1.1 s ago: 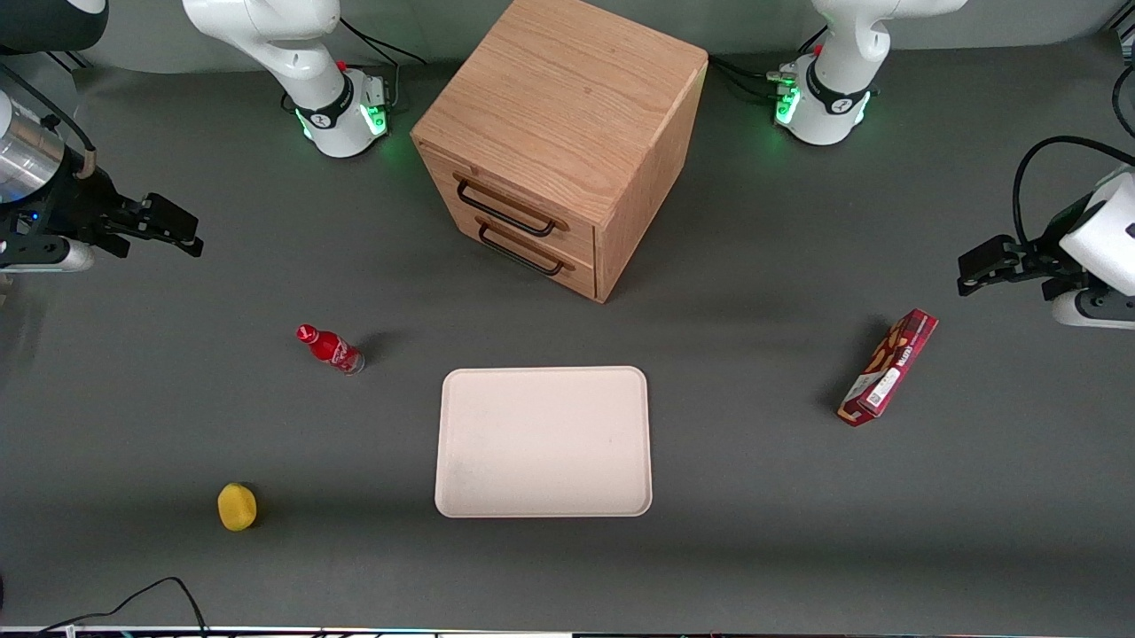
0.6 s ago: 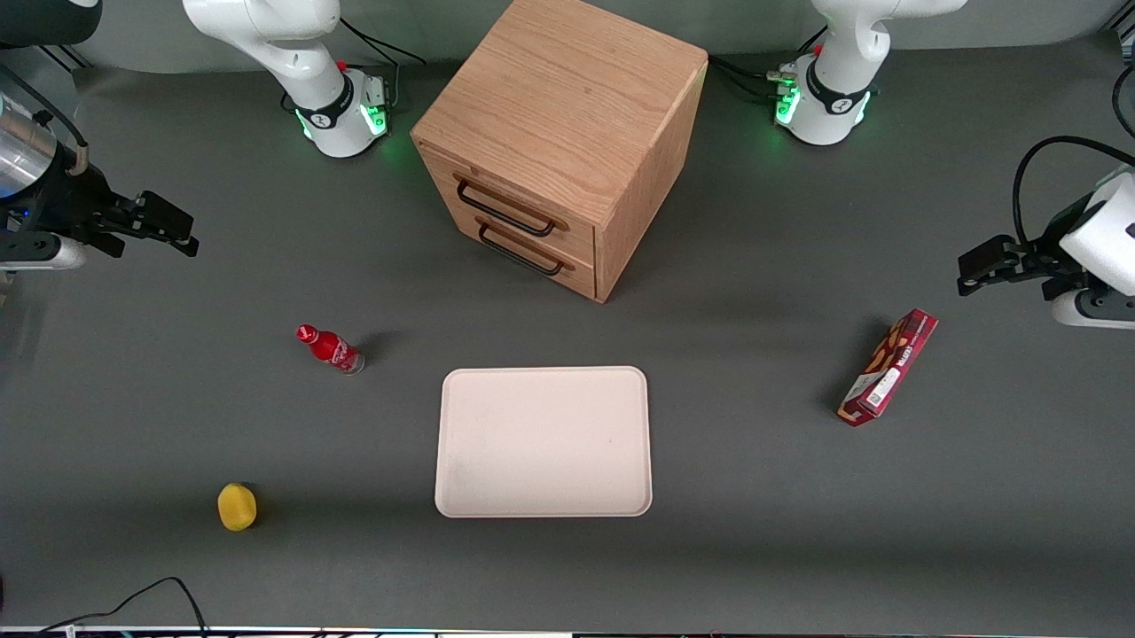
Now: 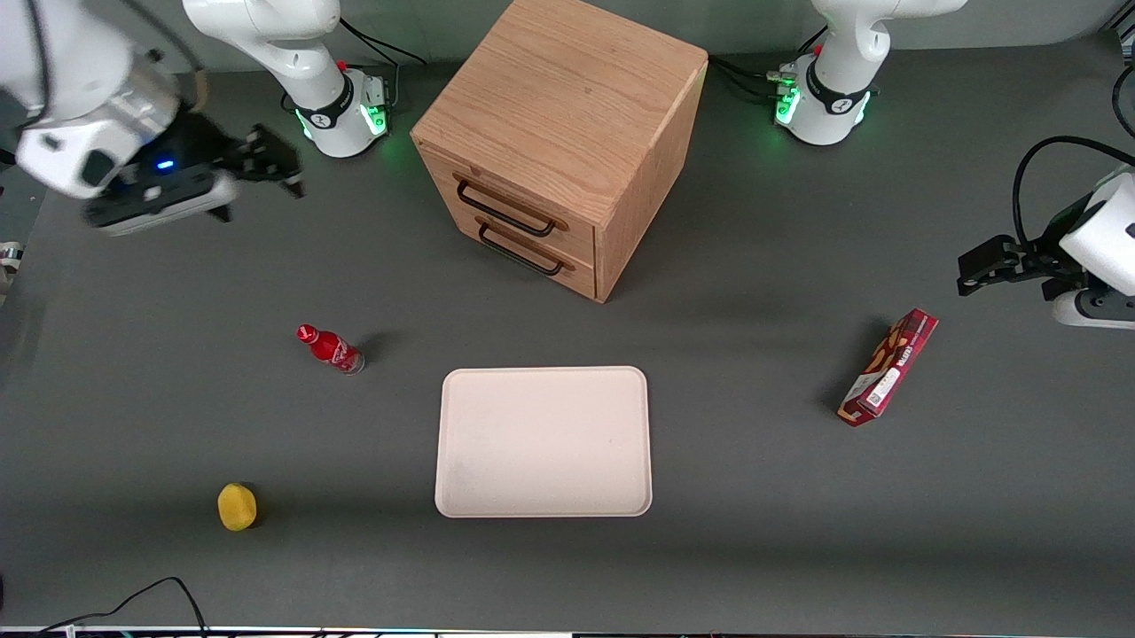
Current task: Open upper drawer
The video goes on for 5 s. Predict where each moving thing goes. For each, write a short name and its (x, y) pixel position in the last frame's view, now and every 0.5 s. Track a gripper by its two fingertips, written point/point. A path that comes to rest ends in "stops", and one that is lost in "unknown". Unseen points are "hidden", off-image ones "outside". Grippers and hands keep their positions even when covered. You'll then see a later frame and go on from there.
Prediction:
upper wooden drawer with black handle: (548, 142) (548, 142) (548, 142) (548, 142) (548, 142) (547, 143) (532, 168) (517, 194) (501, 219) (483, 245) (466, 268)
gripper: (231, 215)/(298, 193) (378, 199)/(428, 152) (442, 258)/(473, 207) (479, 259)/(504, 209) (484, 259)/(509, 211) (485, 263)/(509, 215) (459, 290)/(484, 243) (447, 326)/(473, 278) (425, 361)/(449, 312) (403, 381)/(425, 331) (384, 400)/(405, 349)

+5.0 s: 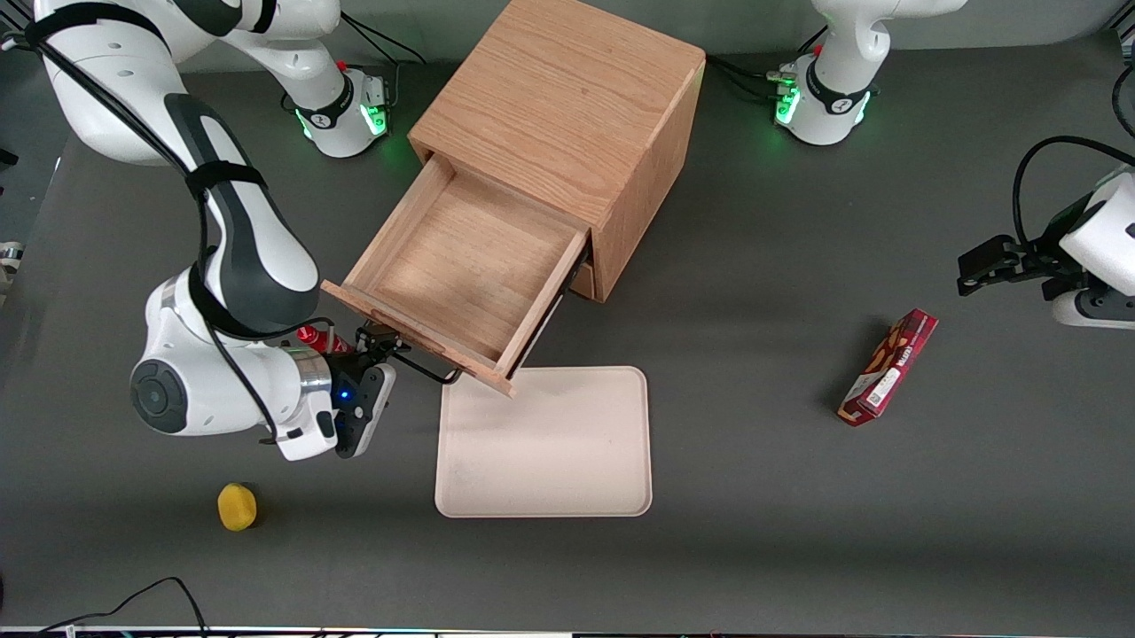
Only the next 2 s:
gripper: (385, 400)/(406, 349) (355, 386)/(378, 330) (243, 248)/(305, 205) (117, 237)/(187, 225) (140, 224)/(208, 218)

